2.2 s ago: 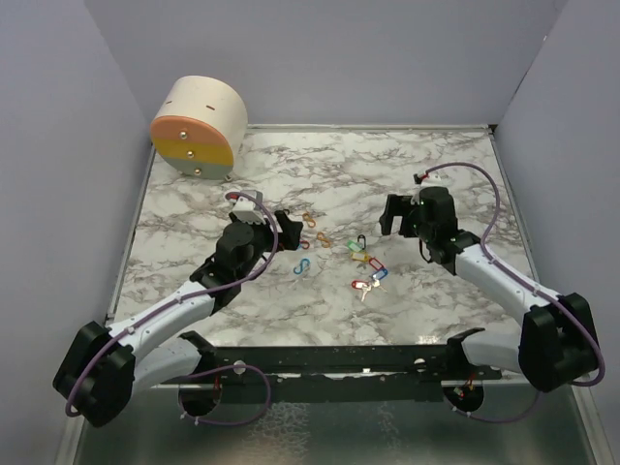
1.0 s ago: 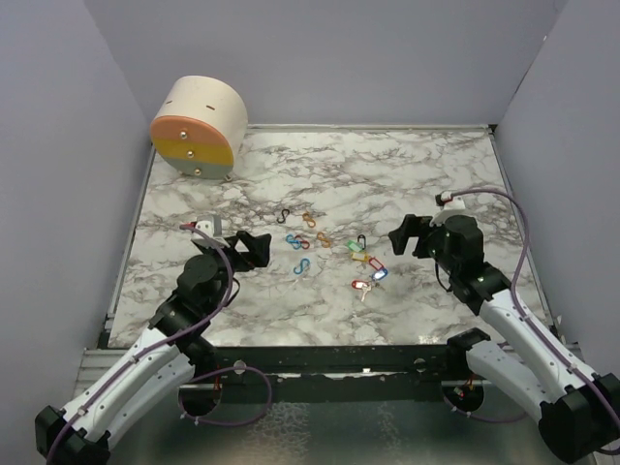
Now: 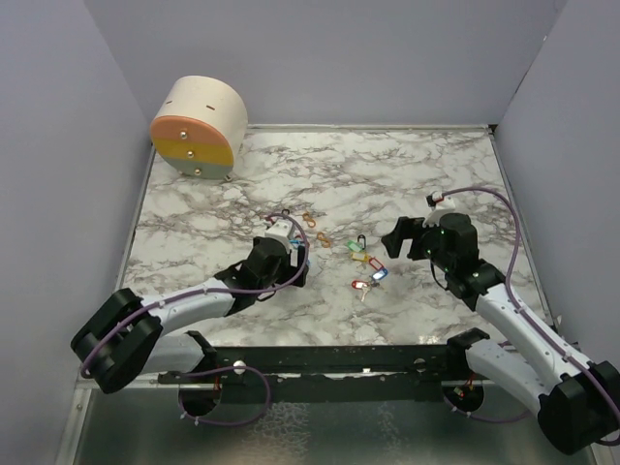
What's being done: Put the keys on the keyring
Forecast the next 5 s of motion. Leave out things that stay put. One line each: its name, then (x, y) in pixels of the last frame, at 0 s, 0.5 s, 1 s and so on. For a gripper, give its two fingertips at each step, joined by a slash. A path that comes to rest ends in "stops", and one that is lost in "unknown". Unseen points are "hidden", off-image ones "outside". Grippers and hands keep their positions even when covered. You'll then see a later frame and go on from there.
robot's left gripper: (278, 260)/(307, 267) (282, 256)/(309, 263) (286, 259)/(309, 267) (291, 260)/(307, 266) (299, 261)/(303, 263) (299, 261)/(303, 263) (295, 260)/(307, 264) (296, 260)/(307, 264) (301, 262)/(302, 263) (302, 260)/(302, 260) (306, 253)/(306, 253)
robot's right gripper: (383, 238)/(413, 235) (382, 239)/(411, 236) (382, 239)/(411, 236) (382, 239)/(411, 236) (382, 239)/(411, 236) (382, 239)/(411, 236) (382, 239)/(411, 236) (382, 239)/(411, 236) (382, 239)/(411, 236) (378, 246)/(404, 243) (374, 249)/(388, 247)

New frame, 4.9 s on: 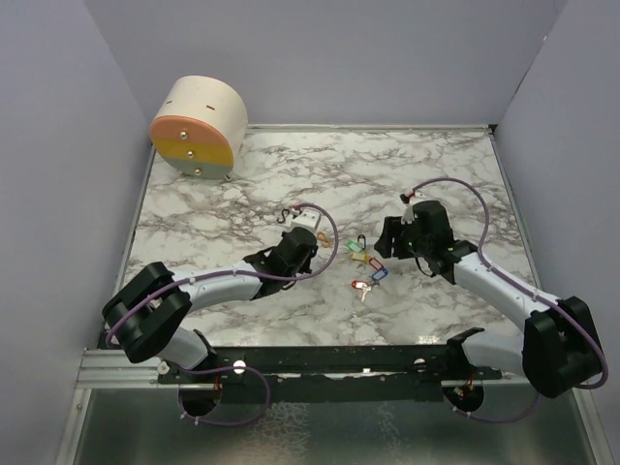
key with red tag: (373, 264) (373, 264) (373, 264) (373, 264) (373, 264) (373, 264) (373, 264) (373, 264) (373, 262) (371, 253) (362, 252)
robot's left gripper: (306, 252)/(307, 252) (305, 253)/(306, 253) (304, 255)/(304, 255) (303, 255)/(304, 255) (303, 256)/(303, 256) (303, 256)/(303, 256) (302, 255)/(303, 256) (302, 255)/(303, 255) (302, 256)/(302, 256) (303, 254)/(304, 254) (317, 243)/(318, 243)
robot's right gripper: (375, 246)/(392, 245) (365, 261)/(378, 258) (369, 261)/(380, 259) (366, 256)/(376, 256) (365, 253)/(376, 253) (366, 254)/(378, 254) (368, 258)/(378, 257) (372, 256)/(377, 256) (374, 253)/(376, 253) (376, 239)/(378, 239) (361, 244)/(362, 244)

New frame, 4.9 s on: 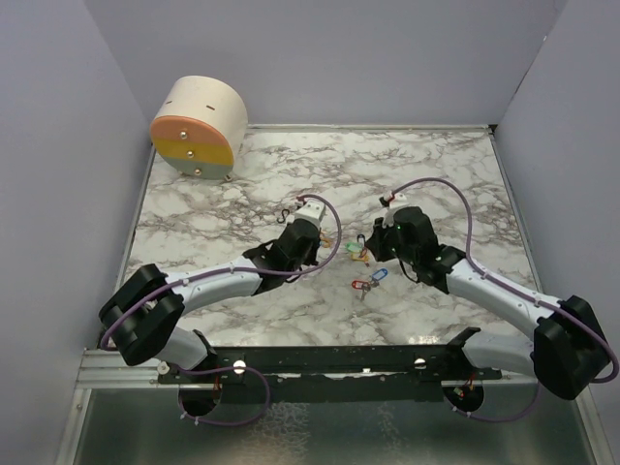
blue S-shaped carabiner: hidden hidden (340, 248) (341, 248) (342, 248) (342, 249) (342, 250) hidden (354, 247) (357, 239) hidden
key with red tag: (364, 252) (354, 255) (344, 258) (340, 258) (341, 258) (342, 258) (342, 257) (350, 257) (359, 250) (366, 231) (373, 198)
robot's left gripper: (315, 243)/(315, 243) (330, 249)/(331, 249) (334, 248)/(334, 249) (337, 249)/(337, 250) (337, 250)/(338, 250) (338, 249)/(338, 249) (337, 251)/(337, 251) (336, 249)/(340, 251) (309, 242)/(335, 251) (287, 240)/(319, 247) (285, 241)/(319, 247)
robot's right gripper: (366, 243)/(367, 243) (347, 246)/(349, 245) (343, 249)/(344, 249) (341, 250)/(342, 249) (341, 250)/(342, 249) (341, 249)/(343, 249) (344, 247)/(345, 246) (346, 245)/(348, 244) (358, 238)/(360, 237) (379, 224)/(381, 224) (386, 185)/(387, 185)

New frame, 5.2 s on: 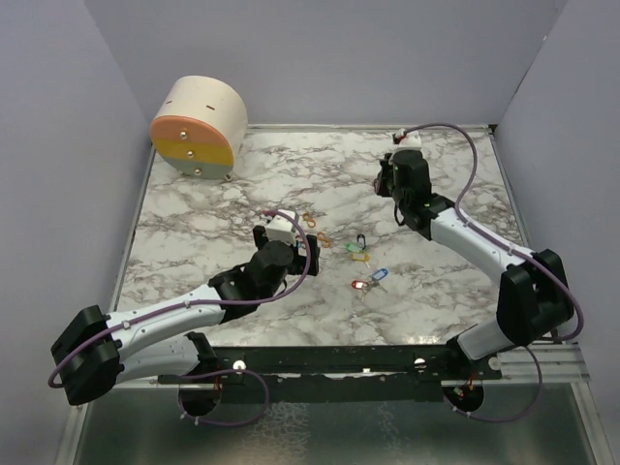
key with red tag: (376, 184) (398, 183) (403, 193) (396, 196) stops
robot's right gripper: (380, 175)/(382, 175) (405, 175)/(407, 175) (406, 186)/(407, 186) (401, 185)/(404, 185) (400, 187)/(407, 188) (368, 236)/(382, 235) (367, 258)/(381, 257) (368, 279)/(377, 277) (370, 278)/(378, 277) (374, 276)/(376, 276) (376, 264)/(378, 264)

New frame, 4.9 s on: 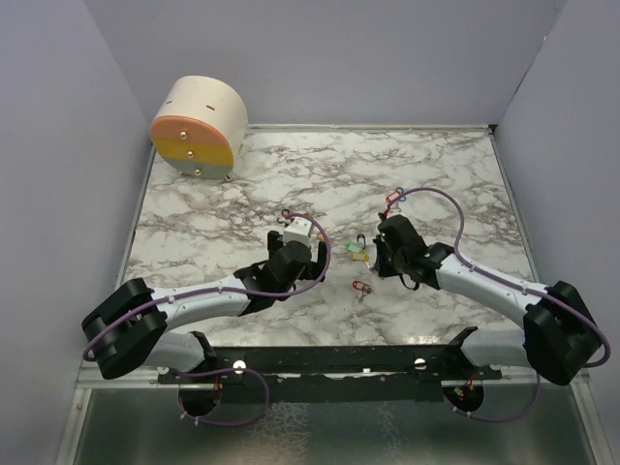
key with blue tag: (374, 270) hidden hidden hidden hidden hidden hidden (373, 252) (369, 251) (366, 251) hidden
black S-shaped carabiner: (283, 216) hidden hidden hidden hidden hidden hidden hidden hidden (347, 235) (359, 239)
robot's left gripper: (291, 250)/(324, 258) (284, 244)/(316, 250) (274, 235)/(305, 235) (265, 220)/(294, 219) (272, 215)/(297, 216) (275, 213)/(291, 214) (279, 214)/(287, 214) (284, 214)/(284, 214) (313, 228)/(313, 229) (341, 236)/(342, 236) (354, 240)/(355, 240)
robot's right gripper: (376, 267)/(377, 266) (376, 250)/(377, 250) (376, 247)/(377, 247) (376, 246)/(378, 245) (376, 246)/(378, 246) (376, 246)/(378, 246) (376, 246)/(378, 246) (376, 246)/(377, 245) (371, 247)/(373, 246) (368, 248)/(370, 247) (365, 246)/(367, 245)

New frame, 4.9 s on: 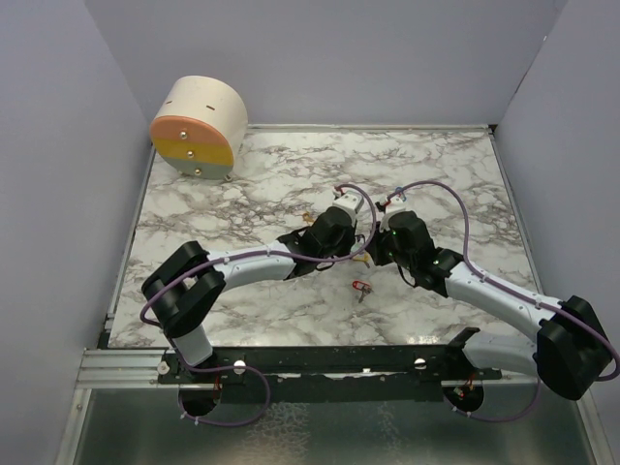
key with blue tag: hidden hidden hidden hidden hidden (369, 247) (371, 247) (375, 248) (376, 242) (376, 232) (398, 219)
black S-shaped carabiner: (358, 238) (361, 239) (364, 240) (365, 240) (365, 240) (365, 240) (366, 241) hidden hidden (378, 227) hidden
robot's left gripper: (353, 239)/(353, 239) (357, 241)/(358, 242) (361, 241)/(362, 242) (361, 241)/(362, 242) (361, 241)/(362, 242) (361, 242)/(362, 242) (362, 242)/(363, 243) (357, 241)/(368, 246) (337, 237)/(362, 247) (316, 234)/(349, 245) (312, 232)/(345, 242)
robot's right gripper: (366, 246)/(367, 246) (365, 247)/(366, 246) (365, 249)/(366, 249) (365, 248)/(367, 248) (366, 247)/(368, 247) (369, 246)/(370, 245) (372, 243)/(373, 243) (374, 242)/(376, 242) (380, 242)/(382, 242) (384, 223)/(385, 222) (405, 212)/(407, 212)

